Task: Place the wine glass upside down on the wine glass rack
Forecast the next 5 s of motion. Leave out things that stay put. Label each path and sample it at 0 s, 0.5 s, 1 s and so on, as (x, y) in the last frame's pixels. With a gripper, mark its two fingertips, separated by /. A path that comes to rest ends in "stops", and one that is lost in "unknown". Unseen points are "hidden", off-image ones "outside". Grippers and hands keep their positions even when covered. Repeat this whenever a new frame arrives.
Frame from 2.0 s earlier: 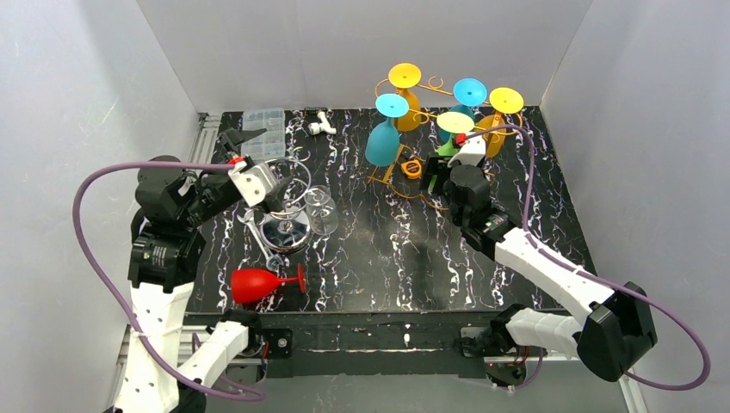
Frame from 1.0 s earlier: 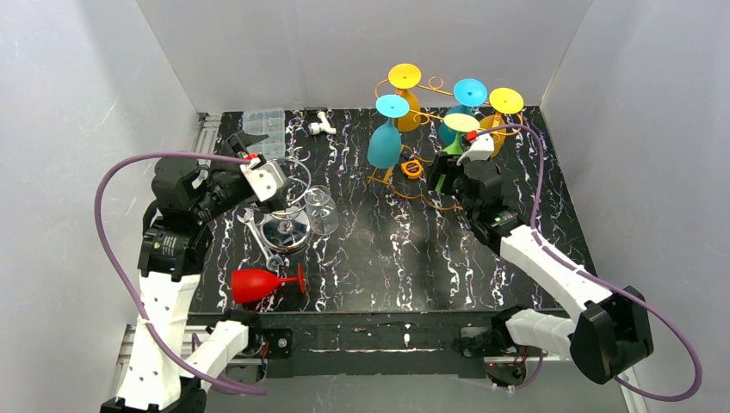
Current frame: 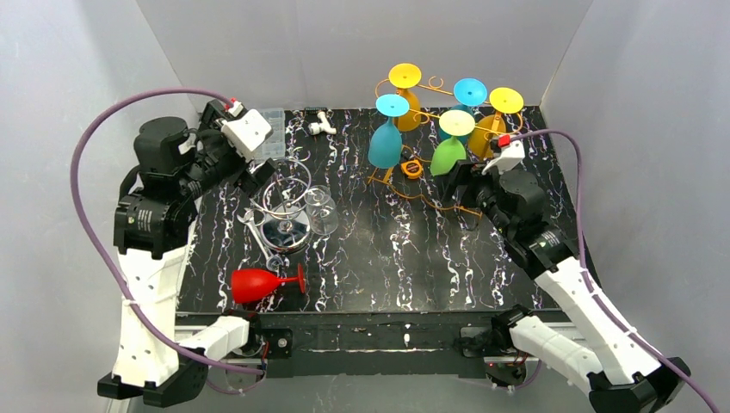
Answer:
chrome wire glass rack: (285, 206) (285, 206) (285, 206) (284, 206) (283, 206) (282, 206) (282, 205) (292, 202) (307, 206) (322, 210) (318, 207)
clear wine glass: (322, 210) (322, 210) (322, 210) (322, 210) (322, 210) (322, 210) (321, 212) (342, 202) (355, 203) (367, 203) (367, 207)
robot's left gripper: (241, 125)/(272, 161) (249, 148)/(274, 180) (275, 156)/(288, 170) (213, 100)/(256, 118) (182, 128)/(225, 136) (185, 135)/(228, 144) (189, 140)/(232, 151) (198, 148)/(238, 163) (200, 149)/(239, 166) (201, 149)/(240, 165) (205, 154)/(244, 171)
robot's right gripper: (435, 177)/(467, 177) (370, 243)/(402, 228) (362, 245)/(394, 228) (304, 203)/(337, 183) (261, 205)/(285, 184) (267, 184)/(286, 171) (265, 173)/(269, 170) (298, 172)/(302, 168) (303, 179)/(307, 175) (308, 179)/(312, 174) (321, 183)/(324, 178)

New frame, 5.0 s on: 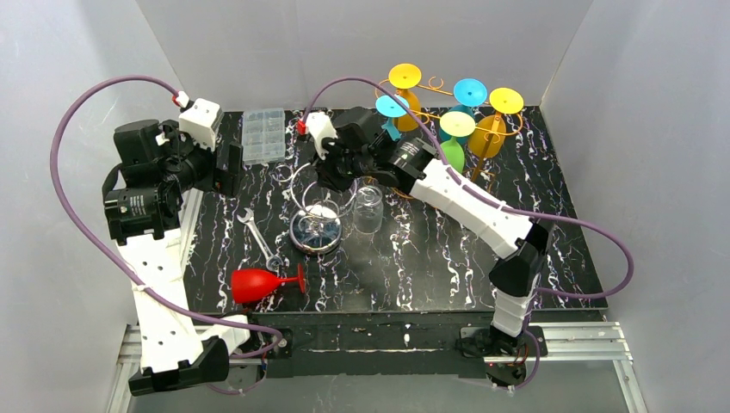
red wine glass: (265, 284) (265, 284) (265, 284) (265, 284) (265, 284) (265, 285) (273, 299) (273, 299) (271, 298) (270, 297) (262, 282)
chrome wire glass rack: (318, 206) (337, 206) (351, 200) stops
clear wine glass: (367, 208) (387, 204) (403, 200) (409, 208) (404, 204) stops
robot's left gripper: (205, 154)/(243, 170) (207, 159)/(245, 176) (215, 186)/(249, 204) (232, 250)/(260, 264) (238, 263)/(263, 272) (233, 274)/(256, 275) (234, 279)/(255, 279) (221, 278)/(244, 278) (187, 215)/(213, 207) (176, 206)/(206, 203) (175, 206)/(206, 203)
robot's right gripper: (318, 183)/(321, 178) (339, 179)/(342, 174) (357, 176)/(360, 170) (361, 184)/(368, 172) (354, 171)/(378, 138) (362, 166)/(388, 132) (361, 169)/(386, 136) (337, 220)/(352, 182) (309, 307)/(308, 273) (313, 299)/(320, 281) (299, 281)/(309, 267)

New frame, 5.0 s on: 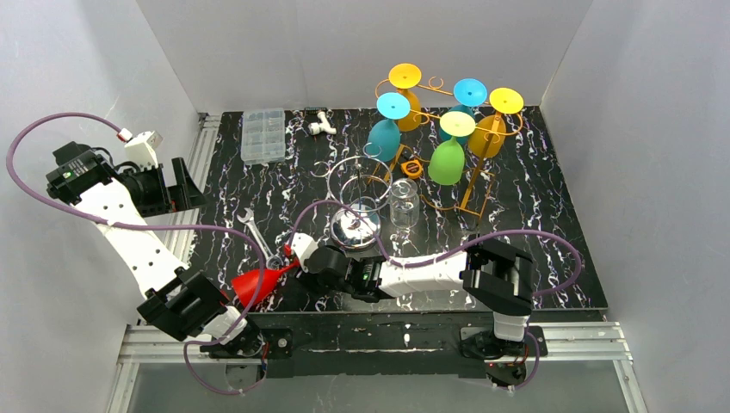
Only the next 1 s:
red wine glass: (261, 281) (258, 275) (255, 251)
robot's left gripper: (175, 206)/(206, 203) (171, 204)/(203, 203) (171, 171)/(205, 183)
robot's right gripper: (301, 285)/(311, 270) (292, 260)/(297, 256) (294, 228)/(294, 228)

